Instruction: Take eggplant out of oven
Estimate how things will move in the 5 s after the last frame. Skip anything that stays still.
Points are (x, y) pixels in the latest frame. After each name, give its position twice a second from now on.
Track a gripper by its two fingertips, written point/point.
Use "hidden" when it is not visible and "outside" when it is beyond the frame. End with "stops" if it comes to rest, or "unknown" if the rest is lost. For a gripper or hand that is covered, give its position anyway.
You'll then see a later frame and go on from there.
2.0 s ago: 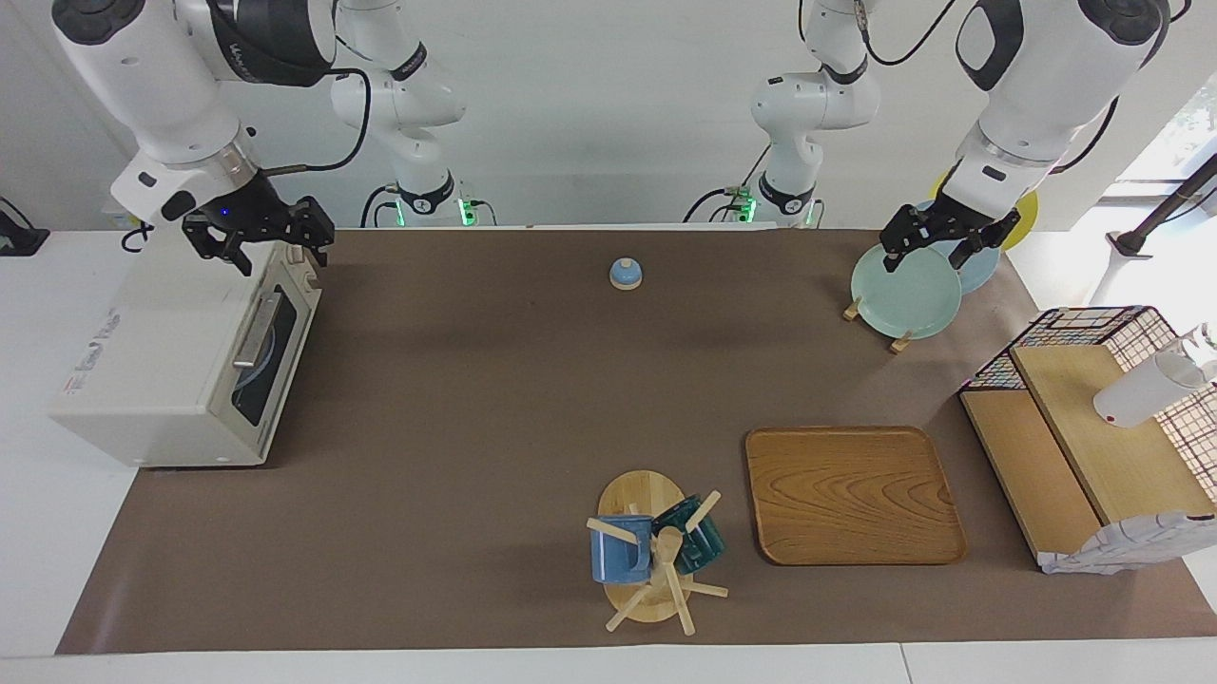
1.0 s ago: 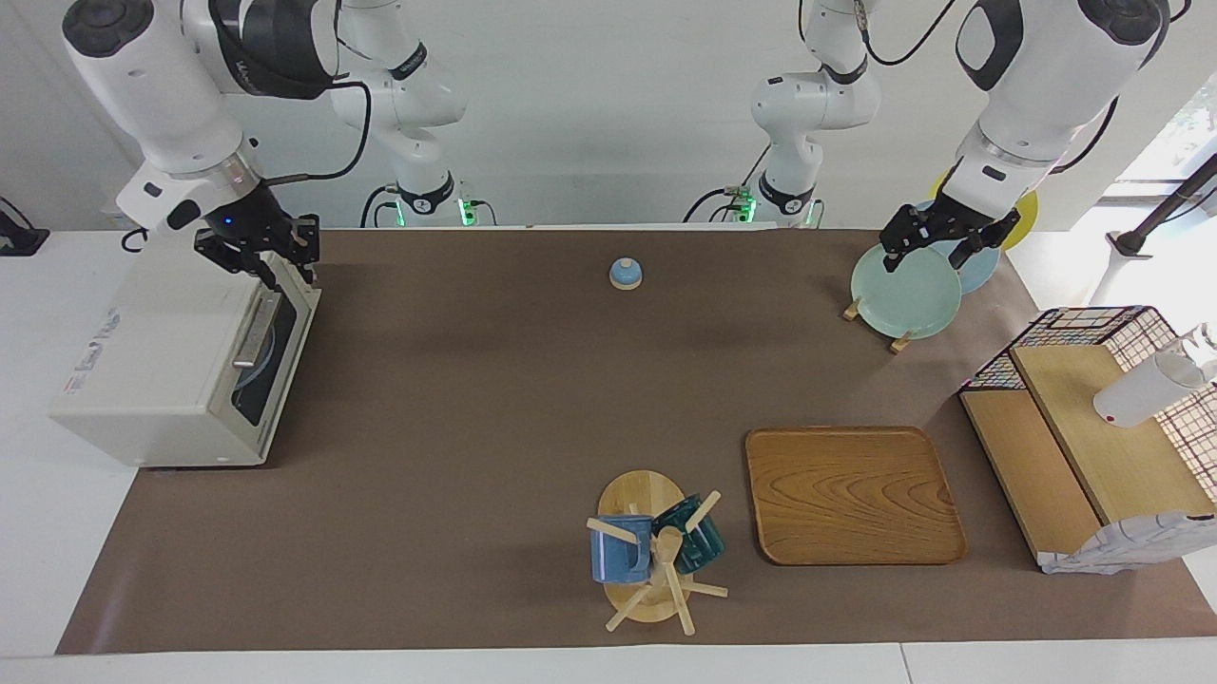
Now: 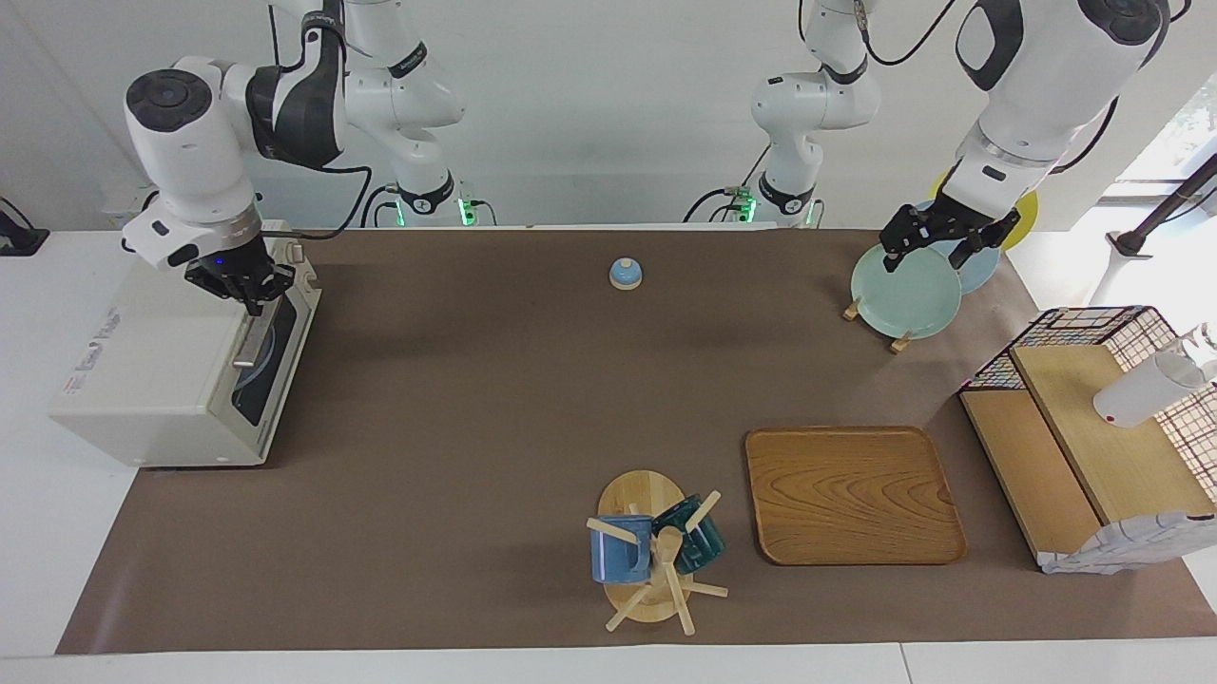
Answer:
oven door with glass window: (266, 361) (266, 361) (269, 361) (308, 372) (326, 379) stops
light blue plate: (247, 353) (247, 353) (247, 353) (257, 352) (262, 352) (267, 353) (272, 355) (272, 355) (274, 355) (289, 360) (472, 337)
dark purple eggplant: hidden hidden hidden (259, 350) (261, 350) (272, 350) (283, 350) (282, 350) (280, 351) (293, 350) (460, 339)
robot's right gripper: (256, 315)/(257, 315) (252, 324)/(253, 324) (270, 327)/(270, 327) (358, 368)/(359, 368) (380, 388)/(380, 388) (387, 386)/(387, 386) (357, 363)/(383, 361) (318, 344)/(346, 342) (321, 356)/(347, 354) (340, 345)/(342, 345) (523, 325)/(524, 325)

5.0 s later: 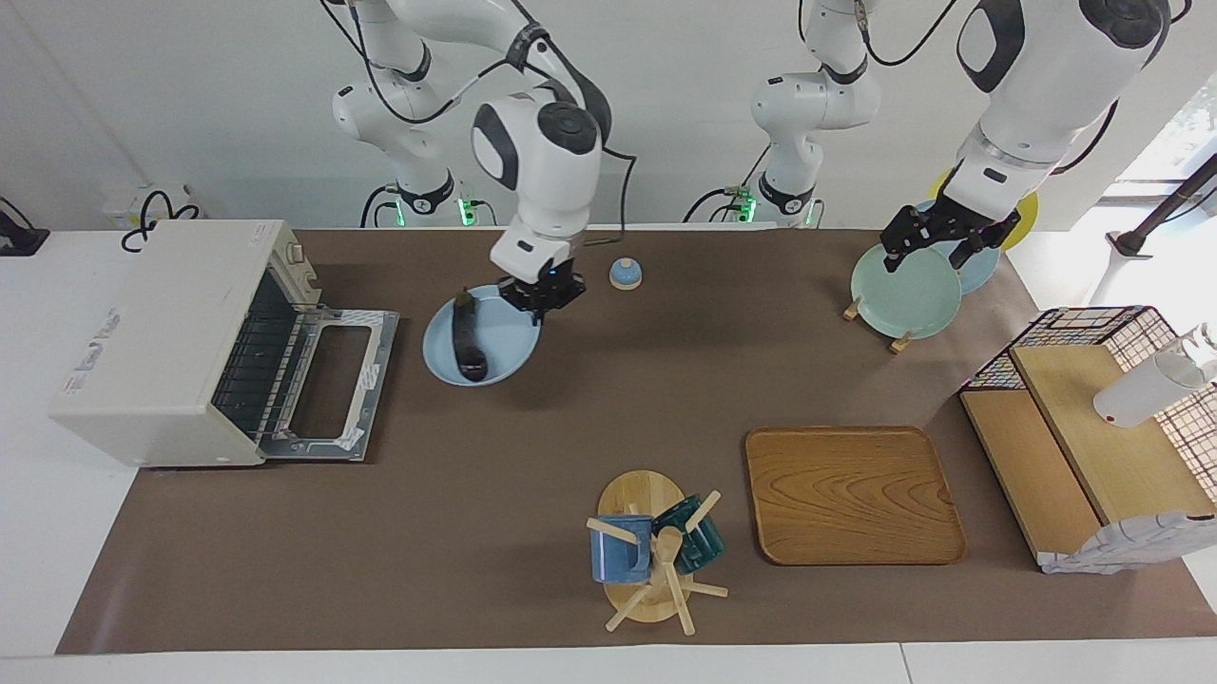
oven door with glass window: (331, 384) (331, 384) (331, 384) (331, 384) (331, 384) (331, 384) (331, 384) (324, 378) (292, 368) (269, 361) (267, 361)
light blue plate: (481, 336) (609, 357) (627, 374) (629, 378) stops
dark purple eggplant: (468, 338) (583, 359) (613, 374) (639, 378) (638, 378) (637, 378) (639, 378) (639, 380) (647, 387) (680, 398) (773, 420)
robot's left gripper: (894, 267)/(954, 263) (904, 268)/(964, 262) (907, 268)/(967, 262) (908, 270)/(968, 264) (823, 298)/(881, 296) (670, 338)/(724, 342) (618, 367)/(667, 374) (605, 369)/(651, 376) (624, 377)/(640, 379) (658, 384)/(673, 384) (775, 411)/(792, 409)
robot's right gripper: (532, 324)/(534, 324) (662, 355)/(664, 355) (676, 369)/(683, 369) (577, 345)/(600, 343) (426, 369)/(427, 369) (402, 380)/(402, 380) (387, 384)/(387, 384) (375, 378)/(375, 378) (290, 337)/(291, 337) (270, 322)/(270, 322) (272, 283)/(293, 279)

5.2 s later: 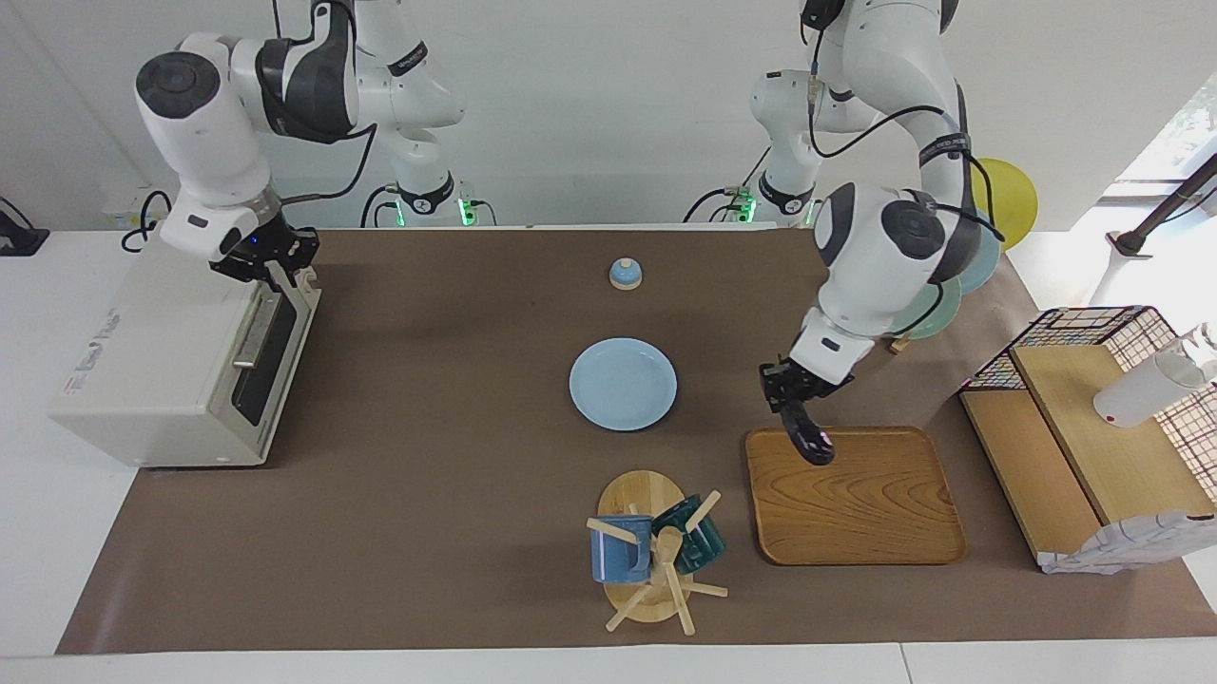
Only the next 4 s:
dark purple eggplant: (802, 427) (900, 506) (874, 510) (869, 505) stops
robot's left gripper: (823, 424)/(839, 423) (875, 485)/(891, 483) (853, 494)/(869, 493) (847, 488)/(870, 487) (874, 459)/(931, 456) (930, 337)/(993, 332) (911, 256)/(972, 251) (910, 250)/(970, 244) unknown
robot's right gripper: (260, 275)/(299, 267) (260, 269)/(329, 260) stops

